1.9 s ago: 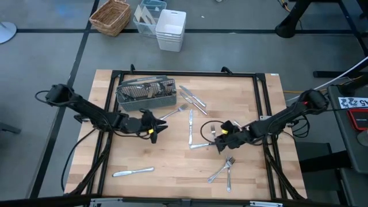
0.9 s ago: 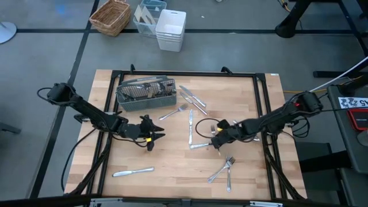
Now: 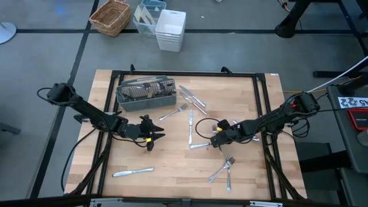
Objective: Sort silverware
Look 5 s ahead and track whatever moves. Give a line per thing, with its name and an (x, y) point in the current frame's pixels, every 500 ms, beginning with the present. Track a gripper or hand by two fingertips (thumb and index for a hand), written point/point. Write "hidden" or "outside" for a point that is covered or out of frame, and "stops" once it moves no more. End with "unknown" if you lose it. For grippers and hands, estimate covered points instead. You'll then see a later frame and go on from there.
silver fork: (217, 140) (207, 130) (196, 121) (177, 107) (161, 95) (149, 87) stops
robot's left gripper: (164, 130)/(165, 134) (164, 130)/(165, 134) (155, 126)/(156, 130) (148, 119)/(149, 123) (148, 119)/(149, 123) (148, 119)/(149, 123) (147, 119)/(149, 123) (147, 119)/(149, 123) (147, 119)/(149, 124) (146, 137)/(145, 141) (144, 146)/(144, 150)
robot's right gripper: (216, 137)/(217, 136) (216, 137)/(216, 136) (200, 126)/(200, 126) (177, 104)/(177, 103) (151, 92)/(151, 92) (150, 89)/(150, 88) (151, 90)/(151, 90) (154, 88)/(154, 87) (154, 87)/(156, 84) (150, 90)/(152, 86) (155, 119)/(156, 114)

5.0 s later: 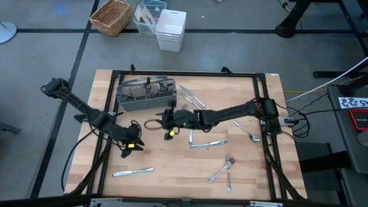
silver fork: (174, 112) (174, 112) (174, 112) (174, 112) (174, 112) (174, 112) (174, 111) (167, 101) (155, 86) (153, 76) (159, 78)
robot's left gripper: (144, 146)/(144, 150) (151, 138)/(152, 142) (164, 121)/(166, 125) (174, 113)/(176, 117) (175, 110)/(177, 113) (174, 111)/(175, 113) (175, 114)/(175, 114) (174, 102)/(174, 103) (153, 84)/(153, 84) (152, 78)/(152, 78) (158, 79)/(159, 80)
robot's right gripper: (155, 119)/(156, 114) (167, 120)/(167, 116) (184, 120)/(185, 116) (207, 116)/(208, 112) (219, 118)/(219, 114) (219, 118)/(219, 114) (220, 117)/(220, 113) (226, 117)/(228, 113) (213, 131)/(213, 127) (210, 138)/(210, 134) (210, 138)/(210, 134)

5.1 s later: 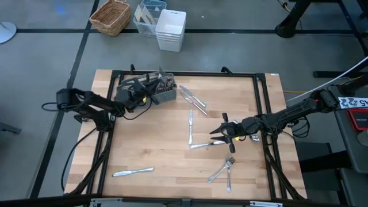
robot's left gripper: (159, 80)/(159, 80) (159, 80)/(160, 80) (161, 83)/(161, 84) (160, 83)/(162, 85) (160, 83)/(161, 84) (159, 82)/(162, 85) (153, 79)/(156, 82) (160, 101)/(161, 106) (165, 117)/(165, 122) (165, 122)/(164, 126) (164, 123)/(164, 127)
robot's right gripper: (210, 138)/(210, 134) (210, 138)/(210, 134) (210, 138)/(210, 134) (210, 138)/(210, 133) (205, 119)/(206, 115) (203, 121)/(204, 117) (202, 119)/(203, 116) (207, 133)/(207, 129) (216, 165)/(214, 161) (221, 171)/(220, 167) (226, 170)/(224, 167)

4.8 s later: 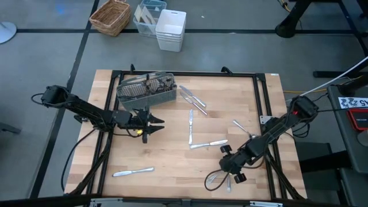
silver fork: (222, 170) (222, 170) (219, 164) (215, 155) (204, 133) (194, 111) (187, 106) (184, 115) (184, 116) (183, 117) (181, 118)
robot's left gripper: (164, 122)/(164, 127) (164, 123)/(164, 128) (164, 123)/(164, 128) (161, 120)/(161, 125) (152, 112)/(152, 117) (156, 106)/(157, 111) (164, 100)/(166, 105) (175, 99)/(177, 103) (178, 101)/(179, 104) (178, 103)/(179, 106) (178, 105)/(179, 107)
robot's right gripper: (226, 171)/(224, 167) (226, 169)/(224, 166) (224, 167)/(224, 166) (216, 150)/(216, 150) (195, 105)/(195, 104) (184, 97)/(184, 97) (184, 102)/(183, 102) (180, 112)/(180, 112) (180, 113)/(179, 113) (178, 116)/(177, 117) (175, 116)/(174, 116)

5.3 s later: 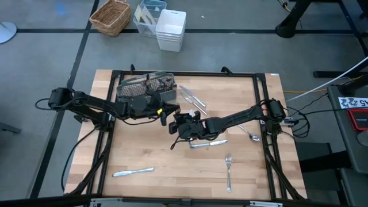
silver fork: (181, 119) (177, 110) (174, 100) (164, 96) (155, 91) (153, 90) stops
robot's left gripper: (178, 106)/(178, 106) (178, 105)/(178, 105) (174, 94)/(174, 94) (158, 82)/(158, 82) (154, 85)/(154, 85) (153, 87)/(153, 87) (152, 85)/(154, 87) (149, 83)/(152, 85) stops
robot's right gripper: (175, 115)/(174, 116) (175, 116)/(172, 116) (181, 114)/(178, 112) (193, 115)/(192, 112) (209, 133)/(209, 128) (214, 144)/(213, 139) (234, 133)/(234, 128) (246, 135)/(247, 130) (248, 133)/(250, 129) (247, 134)/(250, 131) (247, 133)/(247, 132)

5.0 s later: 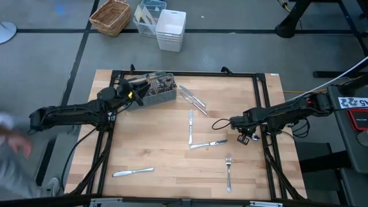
silver spoon: (247, 131) (237, 119) (210, 90) (189, 81) (176, 77) (170, 75) (171, 69) (169, 75) (169, 78) (168, 81) (167, 83)
hand on the left: (30, 147)/(26, 158) (64, 32)/(65, 40) (64, 8)/(62, 16) outside outside outside outside outside outside outside outside
robot's left gripper: (148, 83)/(150, 85) (153, 111)/(152, 115) (153, 115)/(152, 119) stops
robot's right gripper: (247, 133)/(247, 132) (235, 120)/(235, 120) (214, 88)/(214, 88) (189, 76)/(189, 76) (175, 75)/(175, 75) (168, 73)/(168, 73) (170, 67)/(170, 67) (171, 74)/(171, 74) (171, 78)/(170, 78) (168, 70)/(167, 70) (173, 63)/(173, 62)

